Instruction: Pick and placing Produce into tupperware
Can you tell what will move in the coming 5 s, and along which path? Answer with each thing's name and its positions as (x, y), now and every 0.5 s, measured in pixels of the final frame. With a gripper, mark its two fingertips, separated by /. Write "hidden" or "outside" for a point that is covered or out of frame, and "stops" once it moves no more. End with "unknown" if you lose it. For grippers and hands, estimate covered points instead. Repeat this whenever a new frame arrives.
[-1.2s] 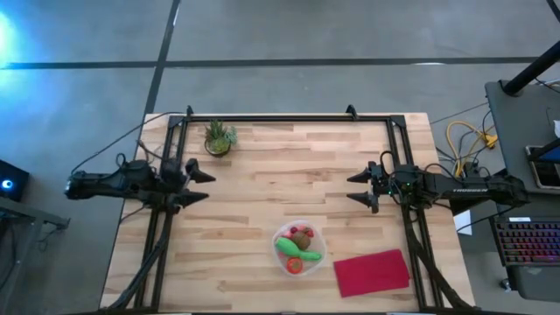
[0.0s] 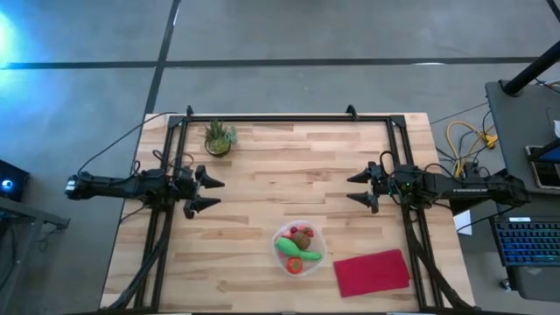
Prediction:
robot's right gripper: (346, 195)/(346, 180) (346, 196)/(346, 179) (346, 192)/(346, 175) (349, 180)/(348, 166) (351, 195)/(347, 181) (359, 191)/(353, 176) stops

